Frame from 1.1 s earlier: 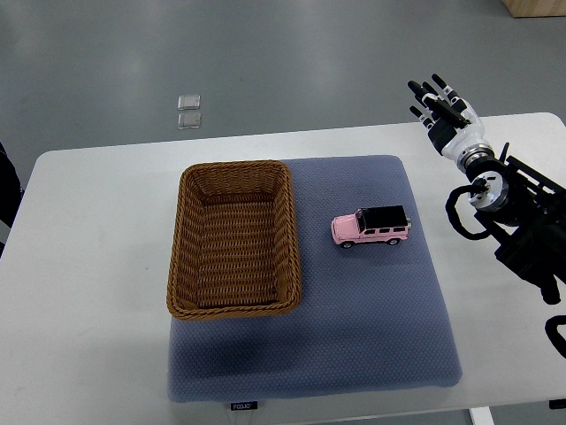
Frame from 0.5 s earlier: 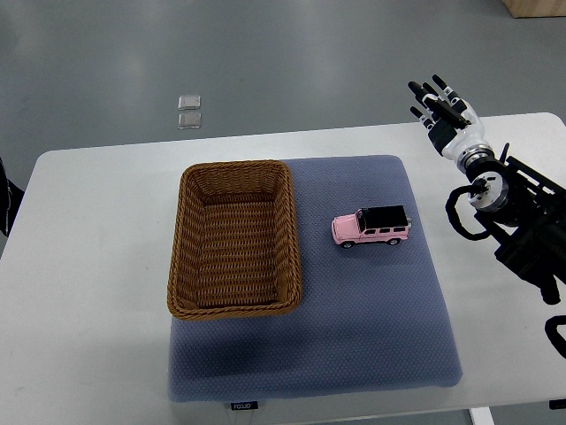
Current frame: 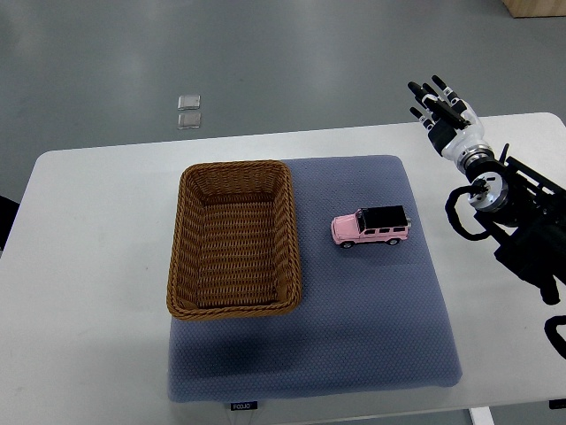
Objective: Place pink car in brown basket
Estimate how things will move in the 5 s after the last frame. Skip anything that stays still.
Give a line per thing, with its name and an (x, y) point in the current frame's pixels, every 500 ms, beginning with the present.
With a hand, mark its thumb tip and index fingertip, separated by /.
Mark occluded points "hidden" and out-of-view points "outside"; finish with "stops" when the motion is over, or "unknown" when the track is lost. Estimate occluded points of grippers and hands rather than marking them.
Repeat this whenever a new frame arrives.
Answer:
pink toy car: (371, 226) (371, 226) (371, 226) (371, 226) (371, 226) (371, 226) (371, 225) (372, 216) (369, 190) (316, 169) (232, 234)
five-fingered robot hand: (410, 84)/(434, 77) (413, 81)/(436, 73) (416, 76)/(439, 54) (410, 114)/(413, 61) (419, 194)/(383, 147) (392, 224)/(354, 184) (393, 234)/(359, 201) (400, 224)/(370, 199) (396, 196)/(371, 170) (348, 170)/(319, 143) (267, 218)/(236, 189)

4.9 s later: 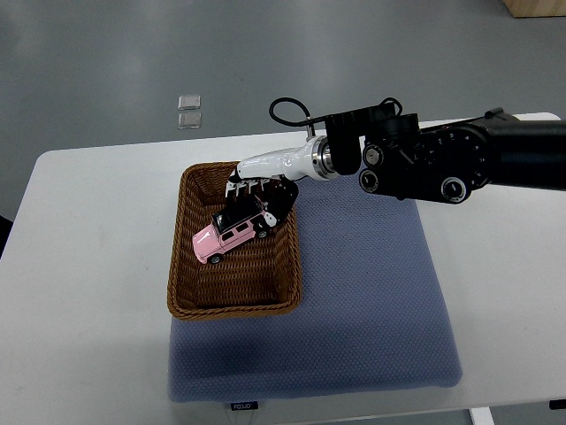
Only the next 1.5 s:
pink toy car: (232, 233) (233, 241) (234, 249) (234, 255)
five-fingered robot hand: (261, 225)/(229, 198) (291, 192)/(266, 153) (321, 158)/(303, 108) (345, 132)/(333, 72)

